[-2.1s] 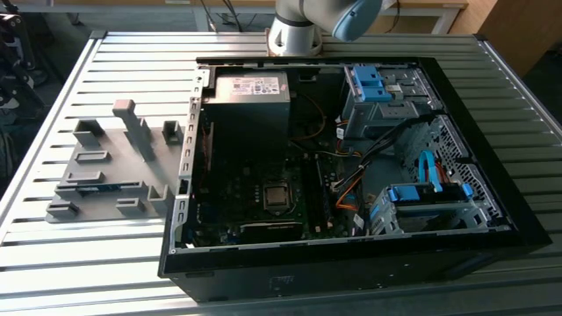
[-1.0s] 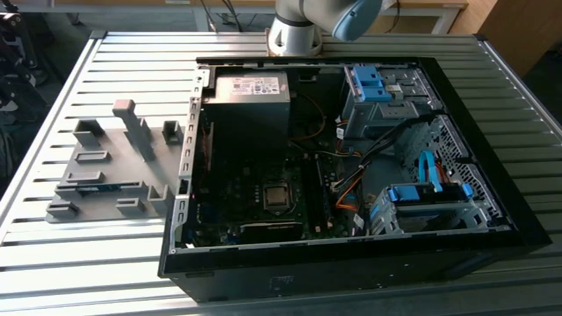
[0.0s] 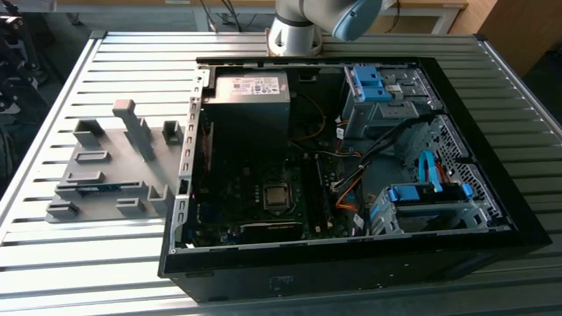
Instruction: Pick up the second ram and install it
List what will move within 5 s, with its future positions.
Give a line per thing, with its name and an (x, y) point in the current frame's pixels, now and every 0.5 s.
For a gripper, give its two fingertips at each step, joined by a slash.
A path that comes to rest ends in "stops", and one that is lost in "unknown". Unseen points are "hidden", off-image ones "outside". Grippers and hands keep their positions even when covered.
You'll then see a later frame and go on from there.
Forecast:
gripper: (41, 109)/(33, 122) (42, 110)/(34, 123) (43, 111)/(35, 124) (44, 112)/(36, 125) (45, 113)/(37, 126) (46, 115)/(38, 127) (47, 116)/(39, 129) (49, 118)/(41, 131) (50, 119)/(42, 132) (52, 121)/(44, 134) (54, 123)/(46, 136)

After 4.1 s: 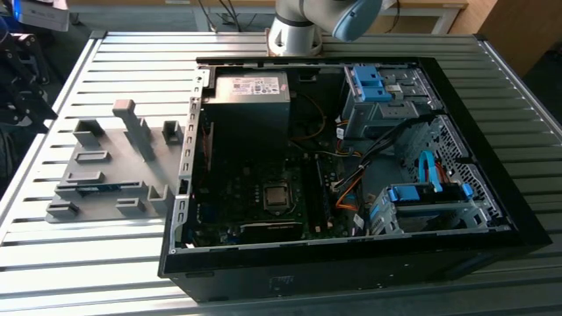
gripper: (51, 119)/(43, 132) (53, 122)/(45, 135) (54, 123)/(46, 136) (54, 123)/(46, 136) (56, 126)/(48, 138) (57, 127)/(49, 139) (57, 128)/(50, 140) (58, 128)/(51, 141) (59, 129)/(52, 142) stops

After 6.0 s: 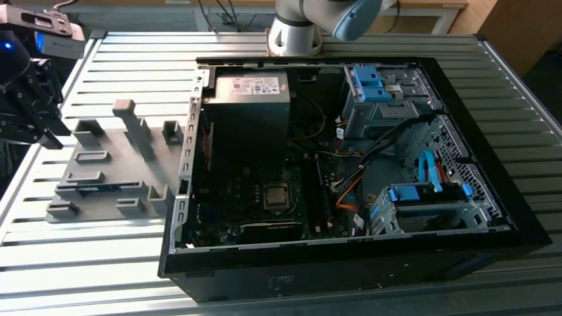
gripper: (64, 136)/(57, 148) (65, 137)/(58, 149) (66, 138)/(59, 151) (67, 139)/(60, 152) (67, 140)/(61, 153) (69, 141)/(62, 154) (70, 144)/(64, 156) (71, 145)/(65, 157) (73, 147)/(67, 159) (74, 149)/(68, 161) (76, 150)/(70, 162)

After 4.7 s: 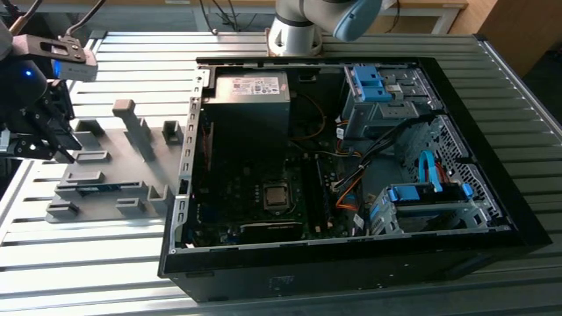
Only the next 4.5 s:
gripper: (75, 149)/(69, 161) (76, 151)/(70, 163) (77, 152)/(71, 164) (79, 154)/(73, 166) (80, 156)/(74, 168) (80, 160)/(75, 172) (82, 163)/(76, 175) (83, 165)/(77, 178) (84, 167)/(79, 179) (86, 169)/(81, 181)

